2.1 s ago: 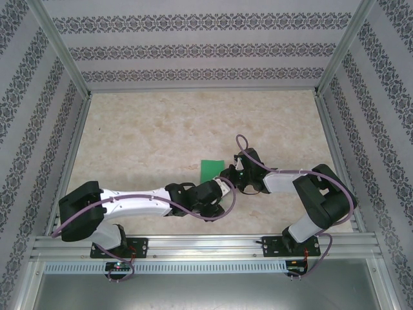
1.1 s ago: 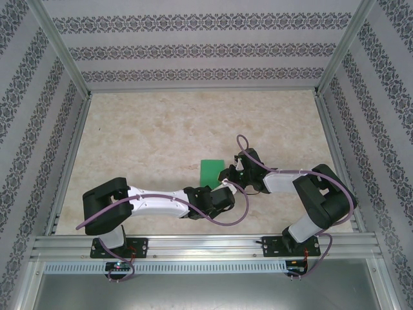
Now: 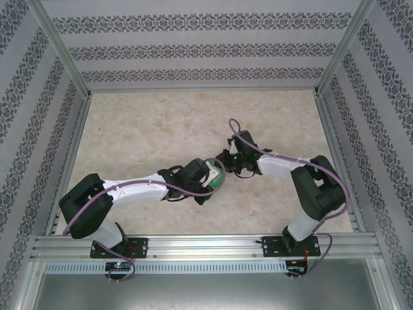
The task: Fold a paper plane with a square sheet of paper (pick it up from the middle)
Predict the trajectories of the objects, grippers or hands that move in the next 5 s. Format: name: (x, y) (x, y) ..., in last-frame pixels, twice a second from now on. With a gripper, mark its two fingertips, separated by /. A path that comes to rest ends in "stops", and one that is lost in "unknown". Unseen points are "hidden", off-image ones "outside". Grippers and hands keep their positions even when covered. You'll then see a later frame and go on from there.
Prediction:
robot's left gripper: (210, 193)/(210, 193) (205, 189)/(205, 189) stops
robot's right gripper: (214, 165)/(216, 165) (212, 171)/(213, 172) (212, 172)/(213, 172) (212, 172)/(213, 172) (212, 172)/(213, 172) (211, 171)/(213, 172) (211, 171)/(213, 172) (212, 171)/(213, 172) (212, 167)/(214, 168) (210, 175)/(210, 175) (209, 181)/(209, 181)

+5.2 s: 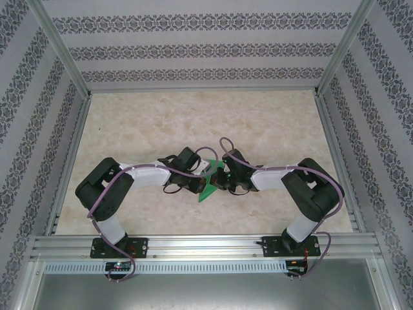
robot's right gripper: (210, 183)/(210, 184) (212, 176)/(213, 177) (214, 182)/(214, 182) (218, 178)/(219, 178) (220, 178)/(220, 178) (212, 186)/(212, 186) (212, 185)/(212, 185) (209, 190)/(209, 190) (207, 192)/(207, 192) (205, 192)/(205, 192) (203, 190)/(203, 191)

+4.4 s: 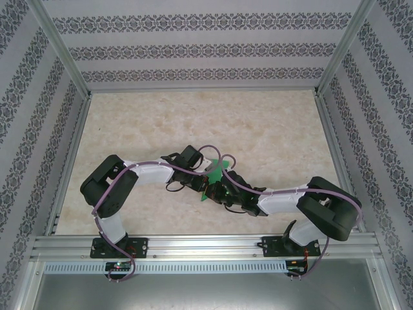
robot's right gripper: (205, 193)/(205, 193) (203, 190)/(203, 191) (207, 195)/(208, 195) (205, 191)/(205, 192) (205, 194)/(205, 194) (202, 196)/(203, 196) (203, 196)/(203, 196) (201, 198)/(201, 198) (217, 179)/(217, 179) (212, 182)/(213, 182) (217, 178)/(217, 178)

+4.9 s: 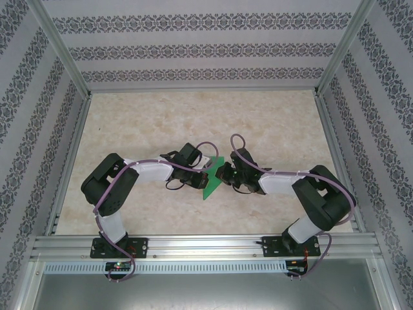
robot's left gripper: (206, 185)/(206, 185) (206, 185)/(206, 185) (204, 184)/(206, 185) (200, 170)/(204, 171) (208, 181)/(209, 181) (205, 180)/(206, 181) (204, 182)/(205, 182) (203, 181)/(204, 182) (202, 182)/(203, 182) (198, 181)/(205, 183) (204, 188)/(211, 192)
robot's right gripper: (216, 175)/(216, 176) (218, 175)/(218, 175) (219, 174)/(219, 174) (218, 166)/(222, 168) (222, 171)/(227, 175) (219, 173)/(224, 177) (214, 174)/(219, 177) (213, 174)/(218, 177) (210, 174)/(214, 176) (214, 176)/(214, 176) (214, 174)/(214, 174)

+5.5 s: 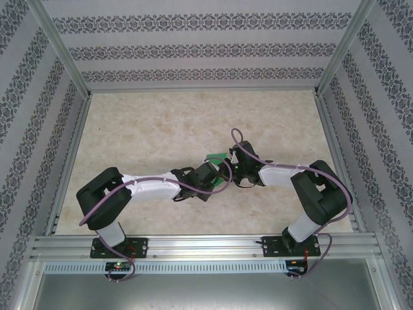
robot's left gripper: (202, 186)/(208, 189) (203, 185)/(205, 186) (201, 187)/(204, 189) (198, 185)/(204, 189) (197, 183)/(199, 184) (197, 185)/(197, 185) (201, 182)/(201, 182) (201, 183)/(201, 183) (198, 182)/(202, 181) (197, 182)/(201, 182) (198, 183)/(198, 183)
robot's right gripper: (214, 174)/(215, 174) (214, 173)/(215, 174) (213, 172)/(213, 172) (212, 171)/(212, 171) (211, 169)/(212, 171) (214, 160)/(220, 164) (213, 165)/(216, 167) (203, 165)/(205, 166) stops

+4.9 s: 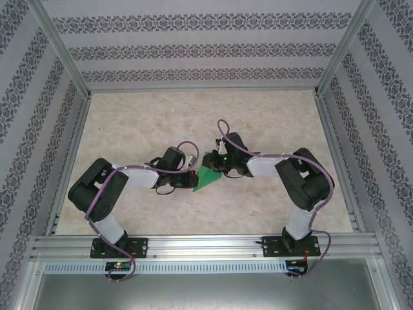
robot's left gripper: (198, 183)/(198, 183) (199, 184)/(199, 184) (200, 185)/(200, 185) (199, 185)/(200, 184) (198, 185)/(198, 185) (191, 182)/(195, 182) (200, 175)/(202, 175) (201, 184)/(203, 183) (200, 186)/(201, 186) (197, 195)/(199, 195) (191, 195)/(192, 195)

